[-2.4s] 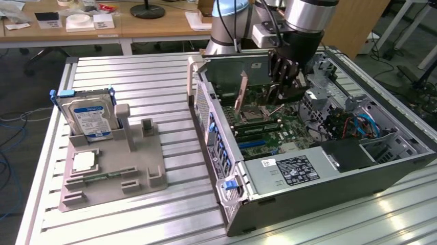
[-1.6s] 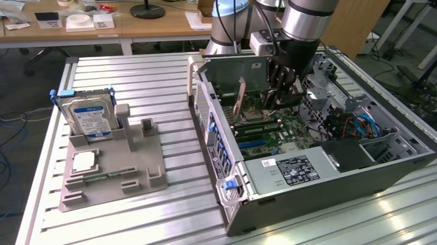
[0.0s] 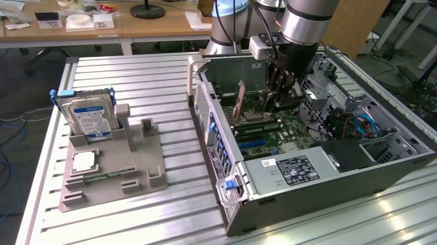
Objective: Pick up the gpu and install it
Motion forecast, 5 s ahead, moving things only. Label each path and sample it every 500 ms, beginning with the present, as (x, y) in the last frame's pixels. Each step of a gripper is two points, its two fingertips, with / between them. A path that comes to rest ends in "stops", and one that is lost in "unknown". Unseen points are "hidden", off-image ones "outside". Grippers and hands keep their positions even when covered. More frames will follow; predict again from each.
graphics card with metal bracket: (268, 102) (268, 102) (268, 104) (266, 108) (265, 112) (264, 114) (263, 117) (262, 118) (262, 120) stops
gripper: (271, 105)/(275, 111) (271, 105)/(275, 111) (271, 107)/(275, 112) (269, 110)/(272, 116) (268, 113)/(271, 119) (266, 115)/(269, 121) (265, 118)/(268, 124) (264, 120)/(266, 126) (263, 122)/(266, 127) (262, 123)/(265, 129) (263, 125)/(266, 131)

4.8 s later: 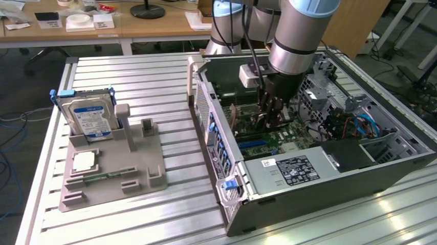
graphics card with metal bracket: (261, 122) (260, 124) (259, 126) (258, 128) (258, 129) (257, 130) (256, 131) (255, 132) stops
gripper: (263, 124)/(266, 130) (261, 126)/(264, 132) (261, 128)/(263, 134) (260, 130)/(262, 136) (259, 131)/(262, 136) (259, 132)/(262, 138) (258, 133)/(261, 138) (257, 134)/(259, 139) stops

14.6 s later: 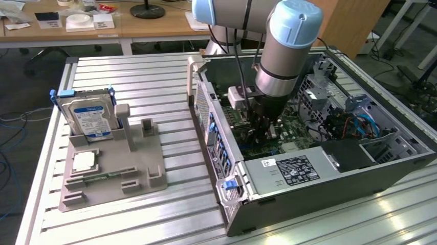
gripper: (253, 139)/(255, 145) (253, 139)/(255, 145) (252, 141)/(254, 146) (252, 141)/(254, 147) (252, 141)/(254, 147) (252, 141)/(254, 147) (251, 140)/(254, 147) (252, 138)/(255, 146) (253, 134)/(257, 142) (255, 129)/(259, 137) (257, 123)/(261, 131)

